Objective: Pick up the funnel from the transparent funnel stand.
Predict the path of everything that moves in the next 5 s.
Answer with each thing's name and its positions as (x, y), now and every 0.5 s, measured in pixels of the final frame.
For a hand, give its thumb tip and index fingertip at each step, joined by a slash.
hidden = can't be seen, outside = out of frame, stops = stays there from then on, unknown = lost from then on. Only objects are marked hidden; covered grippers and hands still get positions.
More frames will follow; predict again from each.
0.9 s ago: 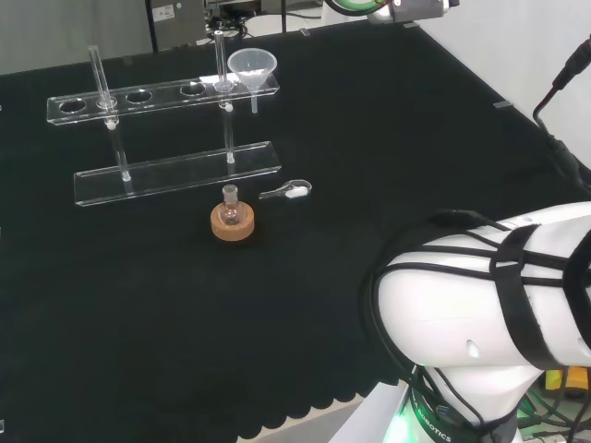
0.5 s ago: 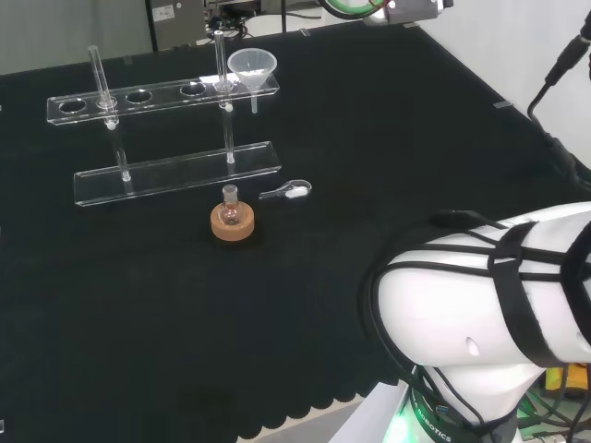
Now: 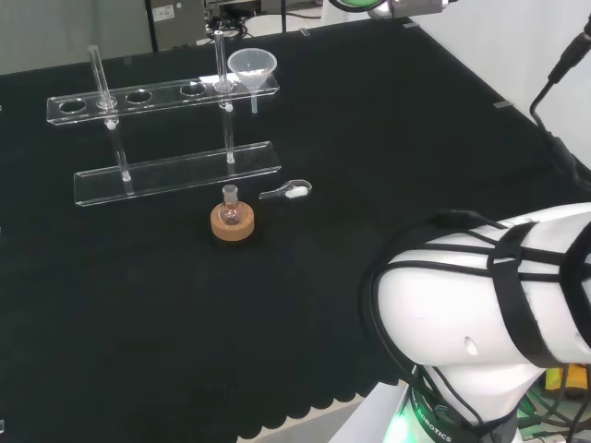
robot hand: outside outside outside outside (265, 20)/(281, 8) (249, 44)/(267, 22) (241, 62)/(260, 35) (234, 80)/(254, 49) (235, 86)/(255, 54) (238, 89)/(257, 56) (245, 89)/(260, 57)

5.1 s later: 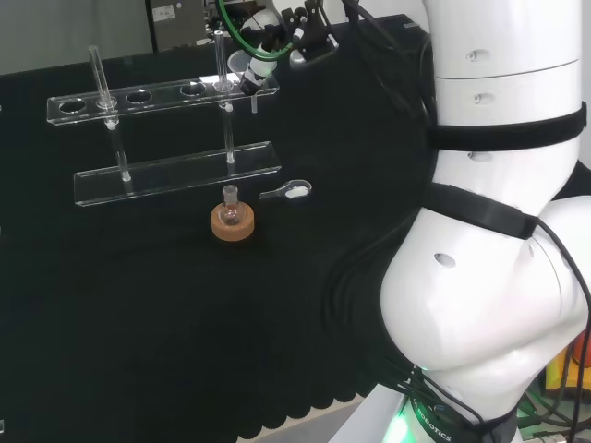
clear plastic funnel: (252, 72) (252, 72) (252, 72) (252, 72) (254, 71) (256, 70) (255, 72) (253, 74) (253, 68) (253, 60) (254, 52)
robot hand: (247, 90)/(260, 57) (247, 92)/(260, 59) (249, 94)/(258, 61) (250, 94)/(255, 63) (249, 90)/(256, 67) (249, 90)/(257, 67) (249, 90)/(257, 68) (248, 91)/(257, 69) (248, 85)/(257, 63) (249, 77)/(258, 56) (250, 69)/(259, 48)

